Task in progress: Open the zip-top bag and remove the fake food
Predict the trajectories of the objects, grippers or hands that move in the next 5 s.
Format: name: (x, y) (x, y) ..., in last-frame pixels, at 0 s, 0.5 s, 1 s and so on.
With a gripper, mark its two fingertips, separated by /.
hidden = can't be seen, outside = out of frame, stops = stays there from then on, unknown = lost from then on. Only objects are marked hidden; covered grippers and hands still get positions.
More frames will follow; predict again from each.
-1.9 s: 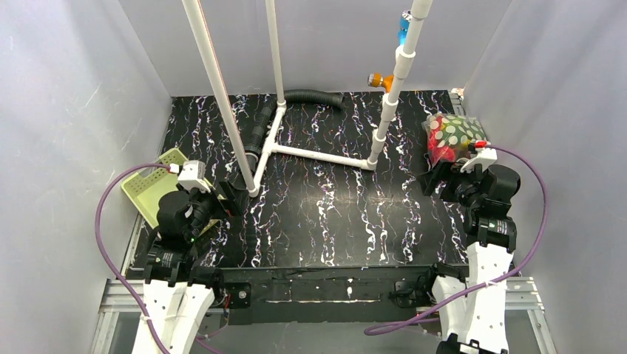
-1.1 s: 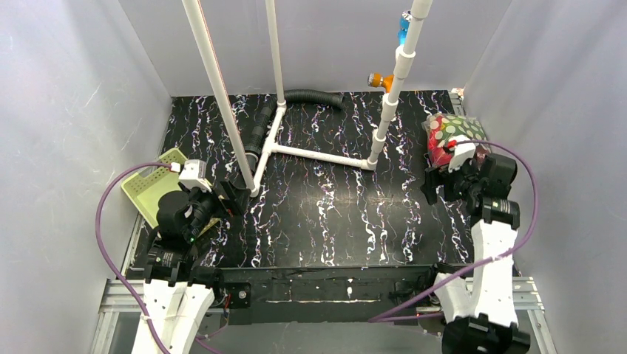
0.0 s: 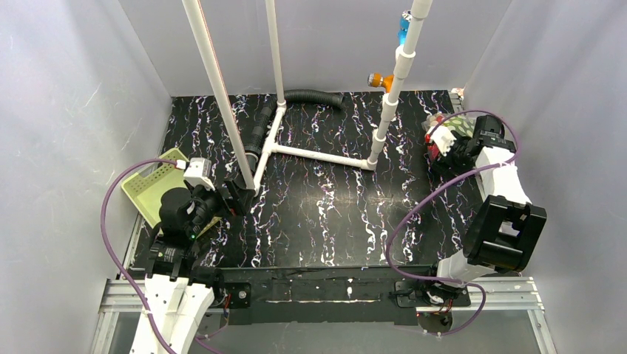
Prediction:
polka-dot zip-top bag: (456, 140) (455, 140) (455, 139) (455, 139) (455, 140) (455, 140) (455, 141) (452, 140) (433, 155) (415, 180) (385, 207)
red fake apple: hidden hidden hidden hidden hidden hidden hidden (442, 161) (431, 176) (417, 200) (397, 228)
robot's left gripper: (227, 188)/(255, 190) (229, 188)/(256, 189) (230, 188)/(257, 190) (231, 188)/(257, 190) (232, 188)/(259, 191) (233, 188)/(259, 191) (233, 187)/(259, 190) (233, 187)/(259, 190) (244, 187)/(267, 195) (277, 204)/(291, 225) (324, 237)/(331, 271)
robot's right gripper: (444, 177)/(457, 159) (444, 176)/(451, 163) (444, 173)/(447, 169) (439, 178)/(439, 178) (435, 171)/(443, 159) (426, 155)/(447, 147) (430, 158)/(454, 158) (429, 155)/(449, 157) (440, 156)/(440, 156) (424, 173)/(424, 173) (408, 204)/(408, 204)

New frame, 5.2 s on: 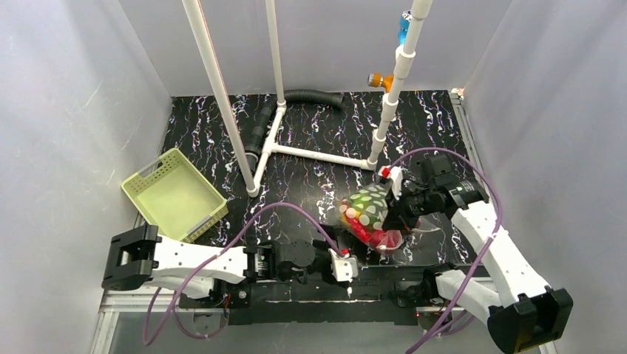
polka-dot zip-top bag: (372, 217) (360, 223) (368, 217) (362, 214) (359, 214) (362, 213) stops
red fake apple: (389, 239) (375, 238) (371, 229) (366, 224) (363, 221) (362, 217) (360, 212) stops
dark purple fake fruit: hidden hidden (396, 229) hidden hidden (388, 228) (389, 221) (389, 209) stops
robot's left gripper: (346, 228)/(351, 262) (353, 220)/(359, 252) (349, 215)/(355, 233) (346, 224)/(348, 228) (347, 226)/(348, 227) (345, 222)/(347, 223) (330, 218)/(341, 237) (312, 212)/(327, 242) (332, 206)/(342, 231) (340, 212)/(344, 223) (340, 215)/(341, 217)
robot's right gripper: (382, 227)/(382, 227) (367, 226)/(367, 226) (367, 233)/(367, 224) (379, 244)/(376, 222) (376, 230)/(375, 222) (376, 221)/(376, 221) (377, 204)/(377, 204) stops

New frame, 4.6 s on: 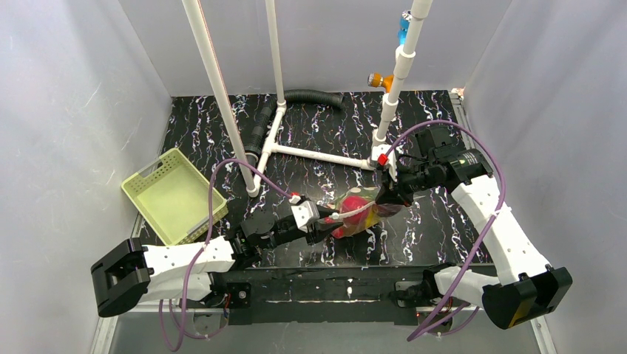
red fake apple: (354, 208) (356, 210) (358, 212) (361, 213) (361, 215) (361, 216) (361, 216) (363, 216) (364, 215) (362, 214) (357, 212)
yellow fake banana: (367, 221) (368, 222) (368, 224) (368, 225) (367, 226) (367, 227) (366, 227) (365, 227) (365, 227) (357, 226) (350, 228)
robot's left gripper: (340, 212)/(344, 222) (340, 215)/(341, 217) (348, 210)/(349, 212) (353, 211)/(355, 215) (338, 205)/(350, 230) (345, 204)/(354, 223) (351, 213)/(352, 214) (354, 211)/(355, 213) (354, 210)/(355, 212) (348, 206)/(349, 207) (339, 202)/(340, 203)
robot's right gripper: (376, 201)/(376, 201) (374, 201)/(374, 201) (366, 222)/(362, 205) (356, 214)/(356, 214) (355, 216)/(355, 216) (355, 216)/(355, 216) (355, 218)/(354, 213) (350, 214)/(348, 204) (350, 208)/(350, 208) (350, 207)/(350, 206) (354, 203)/(354, 202)

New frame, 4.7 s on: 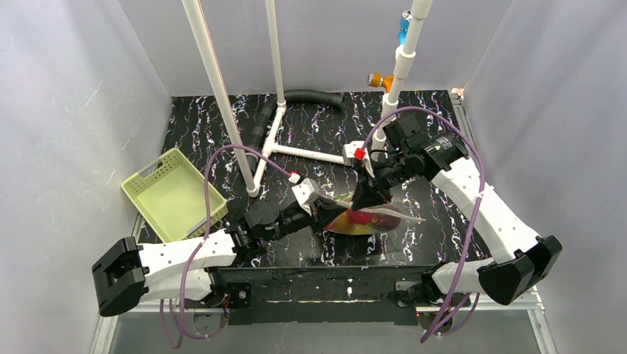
polka-dot zip-top bag: (364, 215) (358, 217) (352, 218) (347, 218) (344, 217) (342, 216) (339, 216) (336, 216) (337, 216) (343, 220) (346, 221)
red fake apple: (360, 213) (355, 211) (350, 209) (346, 207) (341, 206) (338, 205) (334, 205) (330, 205) (329, 206) (339, 209) (343, 210)
dark purple fake fruit: (387, 218) (383, 215) (380, 212) (376, 209) (373, 208) (369, 207) (366, 206) (362, 207) (361, 210) (368, 219) (371, 222)
yellow fake banana: (351, 226) (350, 229) (348, 233) (347, 234) (345, 232) (343, 231) (339, 231) stops
robot's left gripper: (346, 205)/(347, 206) (338, 201)/(339, 203) (333, 200)/(334, 201) (326, 199)/(327, 200) (323, 199)/(324, 201) (319, 199)/(319, 200) (314, 200)/(315, 201) (309, 200)/(310, 201) (307, 200)/(308, 201) (317, 201)/(317, 202) (327, 200)/(328, 201)
robot's right gripper: (351, 206)/(351, 206) (355, 201)/(355, 201) (360, 196)/(360, 196) (367, 194)/(367, 193) (373, 193)/(373, 192) (379, 192)/(379, 192) (382, 192)/(383, 192) (386, 193)/(386, 192) (391, 193)/(391, 193) (383, 211)/(386, 197) (373, 214)/(373, 193)

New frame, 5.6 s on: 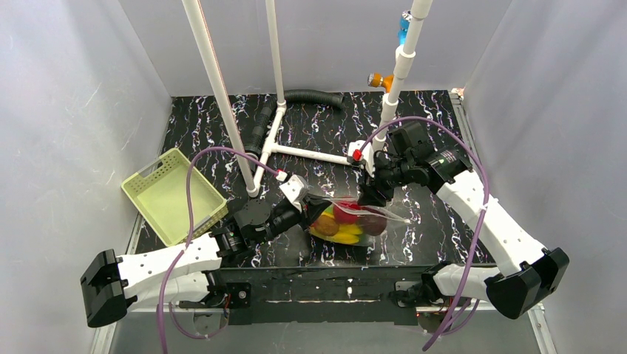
polka-dot zip-top bag: (349, 221) (356, 214) (363, 207) (370, 200) stops
red fake apple: (346, 211) (352, 207) (357, 202) (363, 198) (363, 197) (362, 195) stops
dark purple fake fruit: (373, 223) (379, 215) (384, 208) (389, 200) (387, 203) (383, 208) (380, 211) stops
yellow fake banana: (339, 235) (349, 227) (358, 218) (368, 210) (367, 209) (365, 209) (363, 209) stops
robot's left gripper: (331, 199)/(332, 200) (330, 199)/(331, 200) (328, 198)/(330, 199) (316, 187)/(333, 204) (312, 195)/(335, 206) (312, 216)/(332, 214) (320, 226)/(341, 220) (329, 216)/(349, 210) (325, 210)/(344, 205) stops
robot's right gripper: (358, 202)/(360, 192) (364, 203)/(365, 197) (365, 190)/(365, 190) (380, 173)/(380, 173) (395, 169)/(395, 169) (379, 183)/(379, 183) (373, 186)/(373, 186) stops

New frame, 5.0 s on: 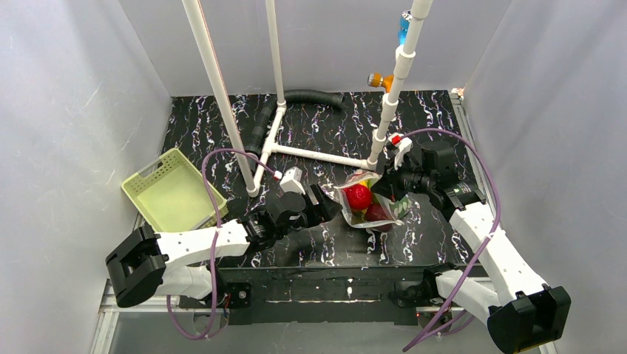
polka-dot zip-top bag: (371, 201) (370, 201) (370, 201) (366, 202) (362, 204) (360, 205) stops
red fake apple: (358, 197) (357, 197) (357, 198) (351, 202) (346, 208) (342, 215) stops
dark purple fake fruit: (377, 215) (376, 216) (376, 216) (372, 219) (368, 221) (366, 225) stops
robot's left gripper: (323, 211)/(340, 205) (324, 210)/(339, 205) (337, 204)/(345, 202) (331, 205)/(332, 205) (321, 210)/(323, 209) (321, 221)/(322, 220) (309, 226)/(321, 223) (305, 222)/(322, 223) (316, 215)/(334, 220) (322, 213)/(348, 220) (329, 218)/(348, 224)
robot's right gripper: (371, 187)/(371, 187) (371, 187)/(371, 187) (371, 187)/(371, 187) (372, 187)/(372, 187) (369, 189)/(369, 189) (363, 195)/(363, 195) (360, 198)/(360, 198) stops

